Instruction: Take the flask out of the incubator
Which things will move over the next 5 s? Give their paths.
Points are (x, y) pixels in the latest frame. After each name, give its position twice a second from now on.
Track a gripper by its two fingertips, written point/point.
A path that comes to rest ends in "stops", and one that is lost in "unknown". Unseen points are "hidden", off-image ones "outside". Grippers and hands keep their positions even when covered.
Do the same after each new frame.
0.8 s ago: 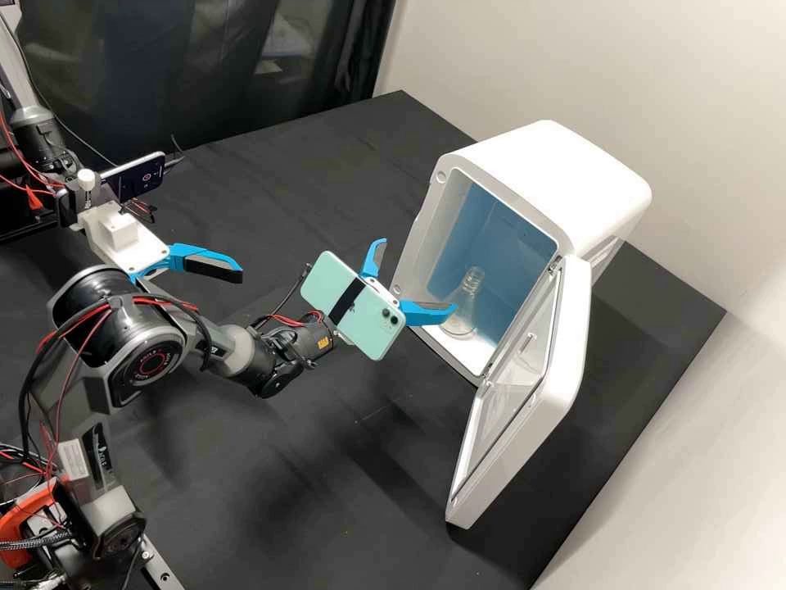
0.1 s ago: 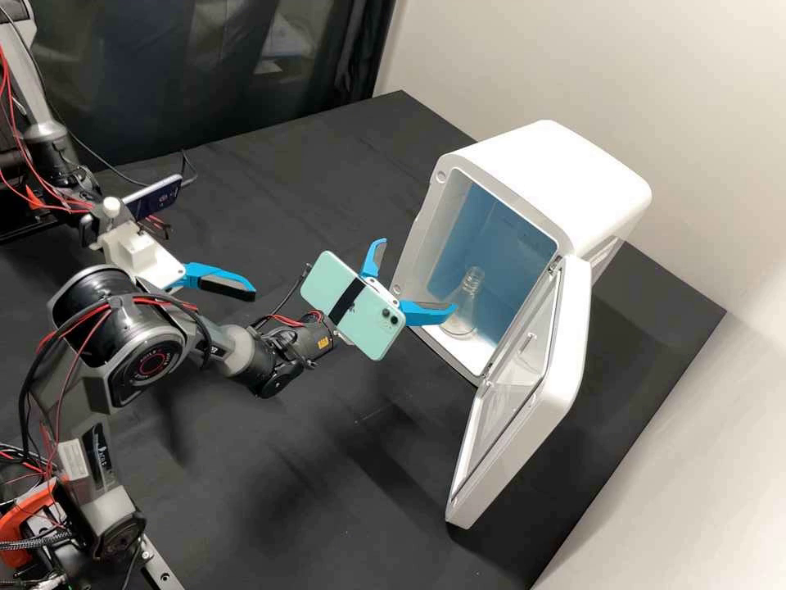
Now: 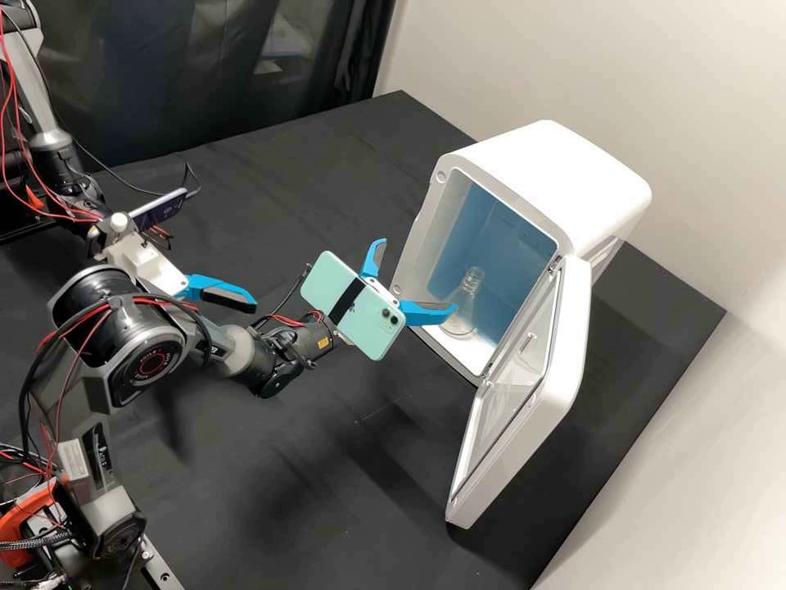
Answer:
robot's left gripper: (160, 360)/(249, 300) (208, 341)/(276, 280) (231, 313)/(286, 252) (235, 304)/(289, 244) stops
robot's right gripper: (415, 302) (415, 302) (415, 302) (415, 302) (421, 301) (425, 297) (438, 306) (449, 318) (453, 320) (457, 314) (467, 311)

